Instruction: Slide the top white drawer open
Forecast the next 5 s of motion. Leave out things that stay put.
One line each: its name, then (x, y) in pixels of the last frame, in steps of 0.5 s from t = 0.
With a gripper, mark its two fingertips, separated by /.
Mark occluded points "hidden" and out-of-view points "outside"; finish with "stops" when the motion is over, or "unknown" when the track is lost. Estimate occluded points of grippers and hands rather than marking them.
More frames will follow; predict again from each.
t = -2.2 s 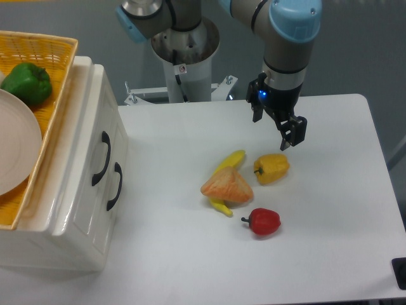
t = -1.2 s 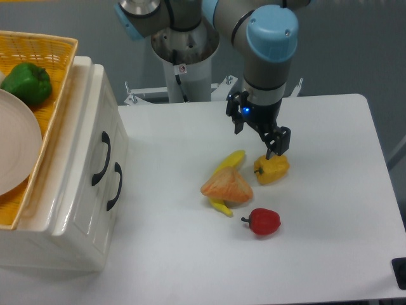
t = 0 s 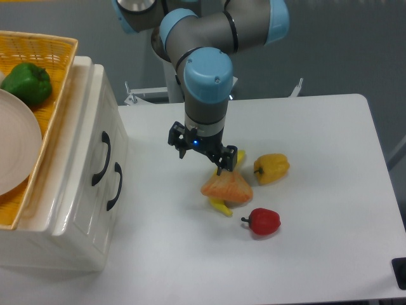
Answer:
gripper: (217, 172)/(183, 157) (201, 171)/(164, 161) (180, 171)/(143, 162) (164, 169)/(126, 162) (156, 164)/(118, 157) (152, 163)/(114, 156) (150, 163)/(112, 156) (145, 165)/(107, 157) (145, 165)/(107, 157) (141, 166)/(103, 157) (141, 167)/(104, 159)

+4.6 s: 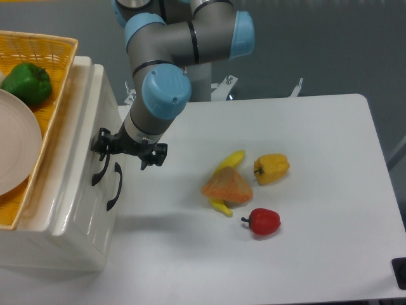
white drawer with black handle: (86, 154) (86, 154) (86, 154) (86, 154) (87, 154) (88, 155) (91, 155) (93, 156) (95, 157) (98, 158) (100, 160)
gripper: (141, 166)/(103, 157) (142, 167)/(104, 159) (141, 167)/(104, 159) (140, 167)/(103, 159) (141, 169)/(104, 160) (145, 169)/(108, 161) (147, 170)/(110, 162) (158, 170)/(121, 162) (166, 171)/(130, 163) (172, 173)/(135, 166) (176, 176)/(139, 169)

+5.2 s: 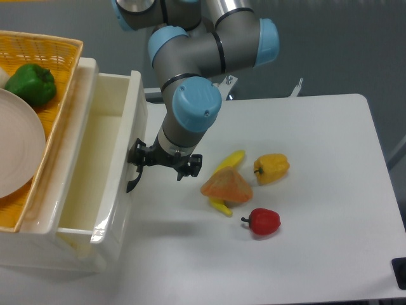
white drawer with black handle: (101, 160) (103, 161) (107, 161) (110, 162) (112, 162) (114, 163) stops
gripper: (176, 177)/(140, 169) (182, 177)/(145, 169) (190, 178)/(152, 170) (198, 178)/(161, 171) (200, 178)/(163, 171) (206, 177)/(169, 171) (211, 179)/(174, 174) (211, 179)/(174, 174) (210, 179)/(173, 174) stops

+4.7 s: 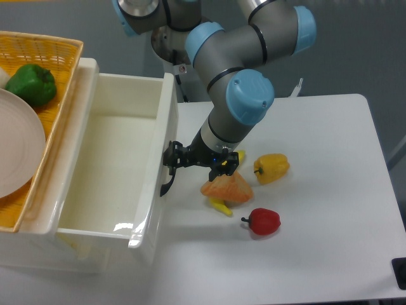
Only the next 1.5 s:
gripper: (208, 177)/(172, 172) (208, 176)/(172, 170) (223, 176)/(187, 169) (246, 176)/(211, 162)

